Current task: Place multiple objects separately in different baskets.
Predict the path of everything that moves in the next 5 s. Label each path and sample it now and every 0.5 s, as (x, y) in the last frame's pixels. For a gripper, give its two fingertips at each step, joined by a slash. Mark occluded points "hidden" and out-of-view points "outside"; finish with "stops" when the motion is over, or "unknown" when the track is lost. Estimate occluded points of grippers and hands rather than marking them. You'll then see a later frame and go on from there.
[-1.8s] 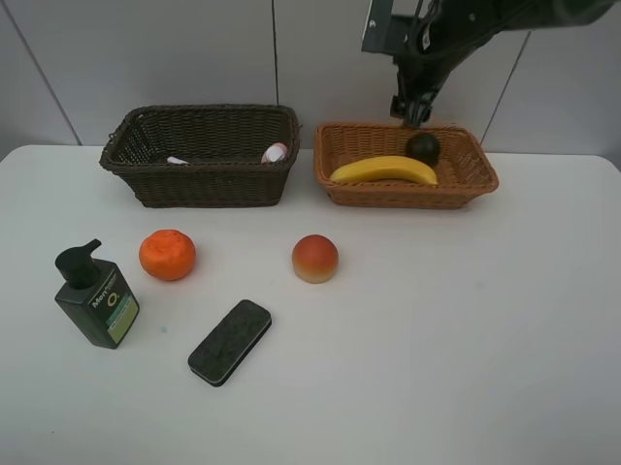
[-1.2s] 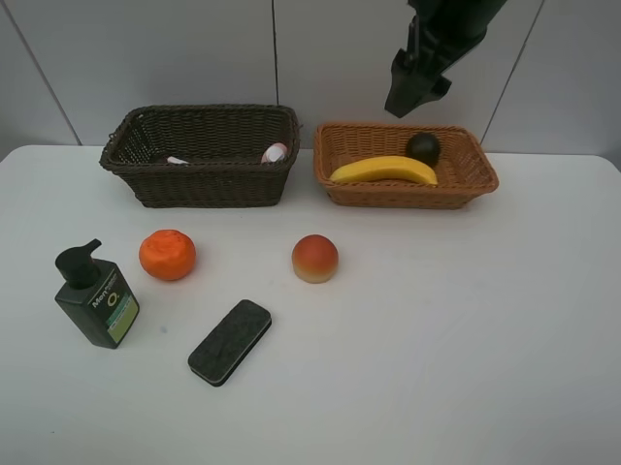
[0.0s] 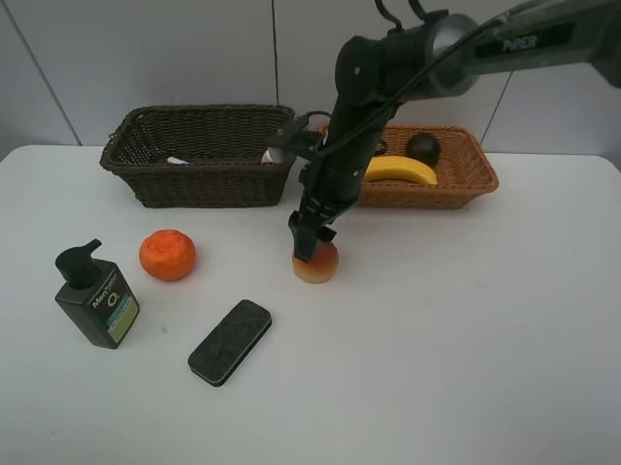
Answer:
red-yellow peach: (315, 259) (315, 261) (315, 264) (320, 240) (329, 198) (374, 158) (443, 118) (434, 161) (433, 164) (425, 172) (416, 172)
right gripper: (305, 262)/(327, 238) (305, 272)/(325, 246) (305, 283)/(322, 254) (310, 263)/(328, 234) (318, 221)/(340, 195) (360, 176)/(390, 155) (424, 128)/(465, 114) (414, 167)/(455, 154) (413, 166)/(457, 153) (416, 153)/(468, 140) (436, 119)/(496, 103)

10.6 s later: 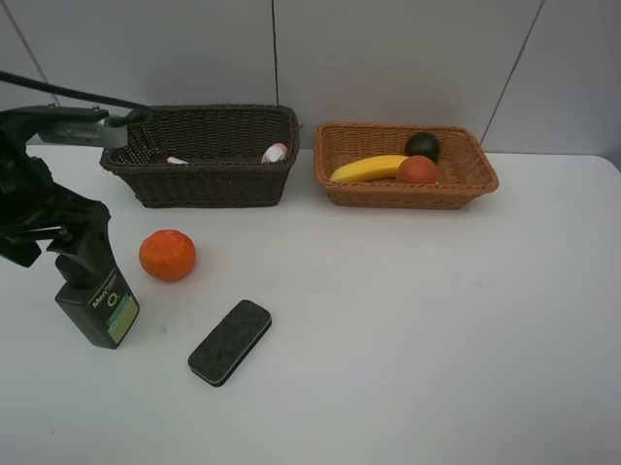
dark green pump bottle: (96, 296) (96, 296) (96, 296) (95, 296) (95, 295) (91, 281) (77, 165) (120, 70) (172, 101) (186, 137) (188, 144)
left gripper: (28, 266)/(104, 278) (42, 293)/(113, 304) (55, 301)/(123, 312) (68, 302)/(117, 312) (75, 301)/(111, 310) (69, 286)/(107, 295) (54, 171)/(94, 179) (99, 75)/(136, 81) (154, 106)/(185, 111) (170, 142)/(198, 149) (163, 141)/(202, 150)

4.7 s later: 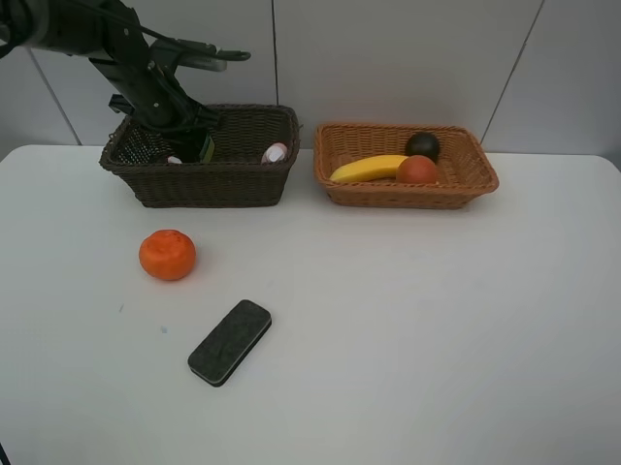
dark green pump bottle: (187, 141) (188, 145) (173, 148) (158, 150) (152, 151) stops
orange: (167, 255) (167, 255) (167, 255) (167, 255) (167, 255) (167, 255) (164, 251) (166, 250) (174, 252) stops
left gripper: (171, 146)/(198, 153) (157, 137)/(204, 148) (129, 117)/(186, 131) (101, 98)/(168, 114) (101, 149)/(157, 178) (127, 214)/(166, 252) (145, 240)/(174, 279) (152, 244)/(175, 282) (158, 245)/(179, 282) (164, 246)/(183, 281) (164, 244)/(183, 279)

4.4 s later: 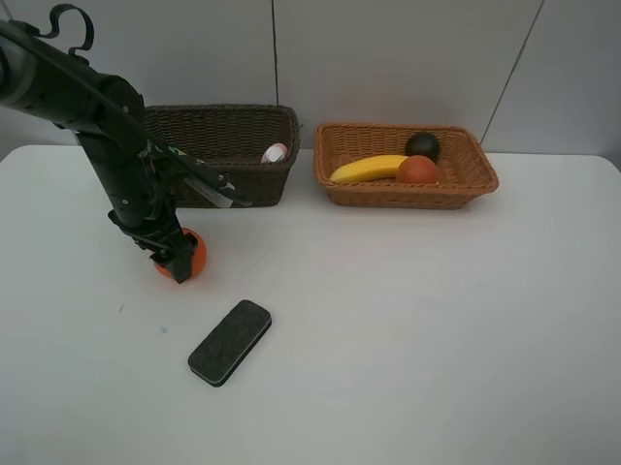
orange: (180, 253) (179, 252) (178, 251) (180, 236) (209, 160) (312, 81) (361, 111) (364, 124) (369, 141) (378, 147) (382, 147)
left gripper: (164, 246)/(182, 282) (164, 244)/(183, 280) (164, 242)/(184, 277) (166, 227)/(186, 263) (195, 152)/(216, 192) (298, 81)/(318, 115) (350, 114)/(365, 142) (353, 126)/(368, 153) (349, 124)/(368, 155) (337, 129)/(365, 158) (312, 121)/(360, 141)

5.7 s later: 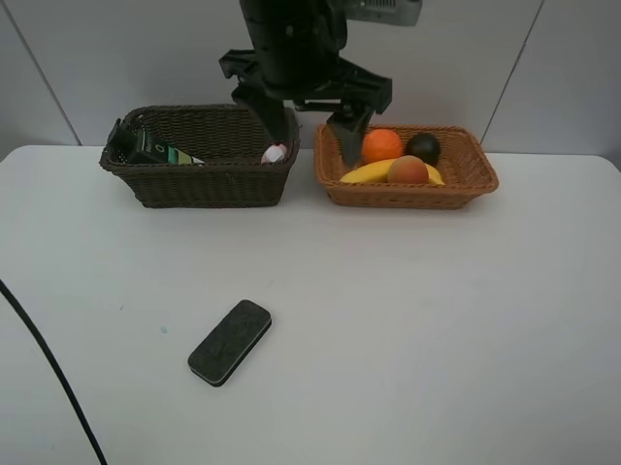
black board eraser: (230, 343) (230, 343) (230, 343) (230, 343) (230, 343) (230, 343) (230, 343) (233, 337) (236, 330) (231, 183) (189, 103)
left gripper: (281, 141)/(350, 167) (209, 261)/(279, 291) (199, 317)/(262, 350) (195, 328)/(253, 364) (200, 332)/(258, 367) (200, 338)/(257, 374) (200, 339)/(256, 375) (208, 334)/(253, 365) (217, 327)/(250, 353) (204, 182)/(242, 209) (172, 104)/(204, 123)

